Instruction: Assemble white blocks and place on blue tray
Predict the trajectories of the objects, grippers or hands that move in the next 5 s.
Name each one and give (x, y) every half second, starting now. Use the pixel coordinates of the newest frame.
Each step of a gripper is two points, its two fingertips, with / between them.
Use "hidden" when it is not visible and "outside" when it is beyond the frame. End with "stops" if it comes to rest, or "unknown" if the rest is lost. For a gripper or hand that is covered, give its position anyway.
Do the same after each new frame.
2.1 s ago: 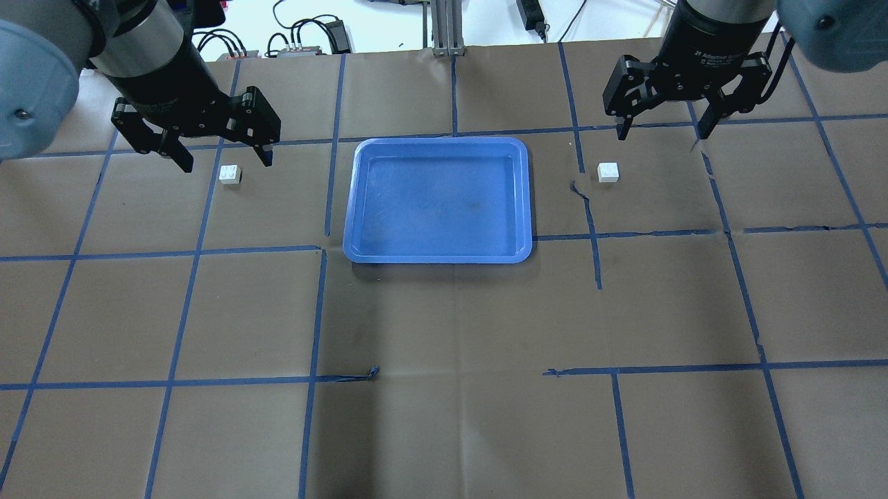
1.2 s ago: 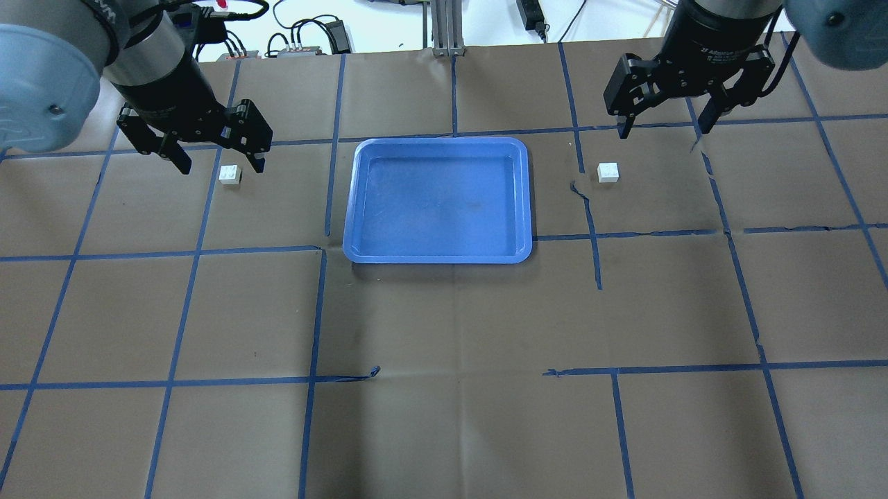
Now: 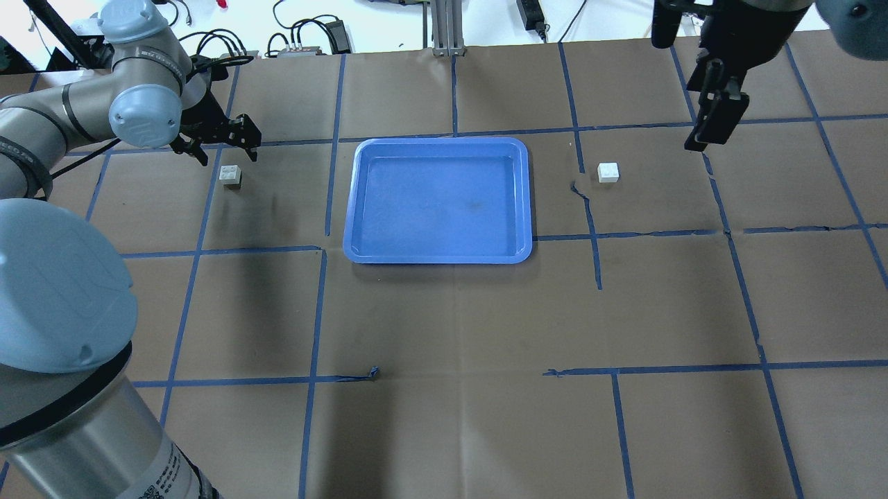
white block: (230, 175) (230, 175) (230, 175) (230, 175) (228, 172) (238, 168) (262, 167) (309, 162) (353, 175) (394, 195) (434, 214)
white block: (608, 172) (608, 172) (608, 172) (608, 172) (608, 172) (608, 172) (608, 172) (608, 172) (610, 163) (612, 150) (615, 138)
robot's left gripper: (206, 161)/(252, 156) (212, 167)/(255, 165) (208, 173)/(249, 171) (220, 178)/(242, 177) (221, 175)/(238, 175) (222, 176)/(237, 180) (256, 168)/(264, 179) (309, 157)/(310, 173) (370, 171)/(370, 187) (423, 192)/(424, 208) (435, 205)/(435, 221)
robot's right gripper: (692, 146)/(695, 92) (736, 116)/(717, 67) (697, 99)/(676, 58) (648, 128)/(633, 90) (634, 162)/(624, 125) (621, 186)/(615, 148) (616, 189)/(611, 152) (615, 186)/(610, 153) (612, 178)/(609, 159) (612, 171)/(611, 157) (619, 147)/(619, 132)

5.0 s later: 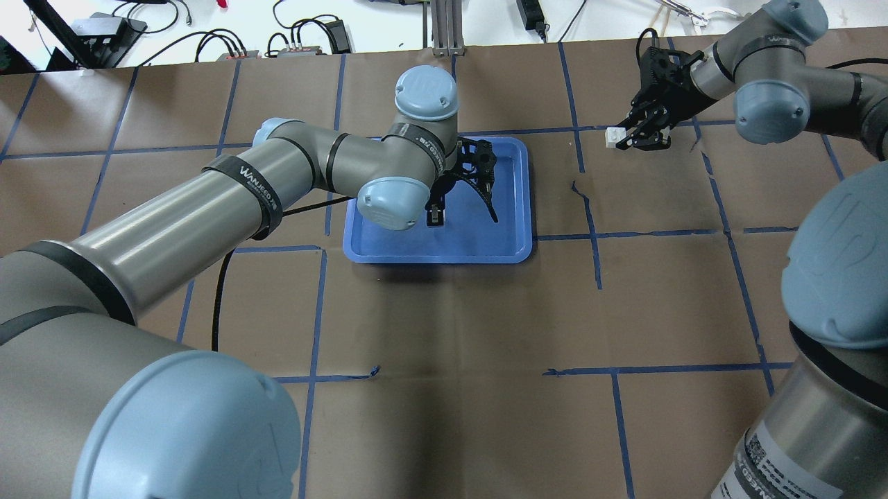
white block: (615, 137) (610, 140) (600, 149) (577, 160) (543, 173) (504, 179) (468, 192) (460, 200) (452, 207) (448, 213) (447, 213)
robot's left gripper: (435, 205)/(435, 221) (432, 209)/(433, 225) (426, 204)/(428, 223) (420, 194)/(423, 225) (396, 167)/(400, 199) (362, 147)/(371, 180) (297, 147)/(324, 177) (243, 135)/(296, 143) (196, 123)/(266, 117) (200, 128)/(272, 121) (201, 130)/(273, 124)
robot's right gripper: (619, 147)/(619, 132) (614, 151)/(614, 136) (605, 159)/(605, 143) (580, 167)/(579, 151) (551, 184)/(549, 169) (508, 189)/(507, 173) (471, 203)/(471, 188) (462, 212)/(463, 197) (456, 217)/(457, 201) (452, 222)/(453, 206) (451, 223)/(452, 208)

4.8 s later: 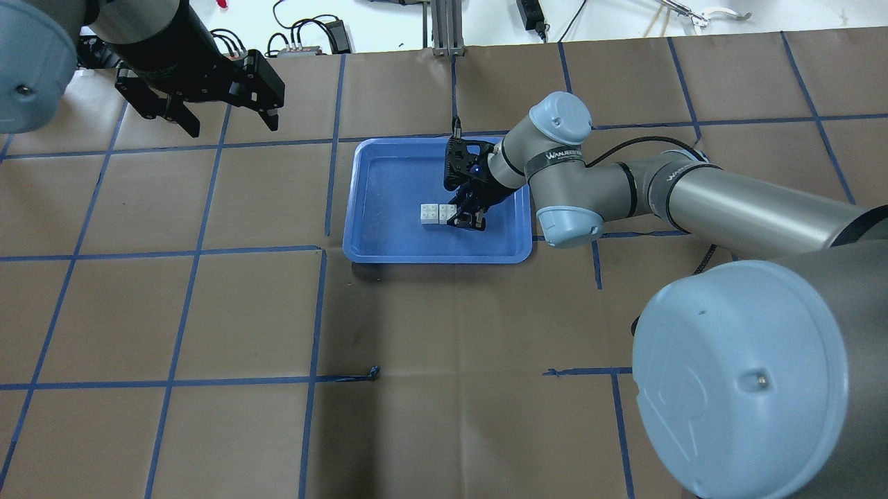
robot's left gripper: (202, 131)/(273, 124) (200, 128)/(272, 123) (196, 127)/(268, 121) (192, 124)/(265, 118) (174, 121)/(247, 112) (170, 121)/(242, 112) (175, 124)/(246, 116) stops
robot's right gripper: (452, 223)/(452, 207) (451, 223)/(452, 208) (451, 223)/(452, 208) (450, 223)/(451, 208) (449, 224)/(451, 207) (449, 229)/(452, 202) (451, 233)/(454, 196) (458, 229)/(463, 189) (490, 209)/(501, 170) (537, 178)/(572, 146) (579, 164)/(638, 147)

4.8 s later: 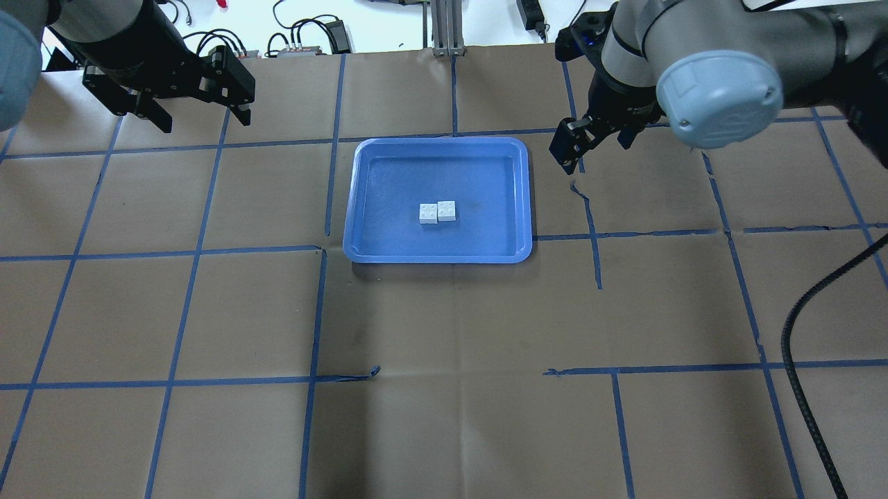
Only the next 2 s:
robot's right gripper: (568, 168)/(620, 146) (604, 145)/(675, 138) (637, 144)/(716, 144) (642, 143)/(722, 146) (631, 146)/(712, 147)

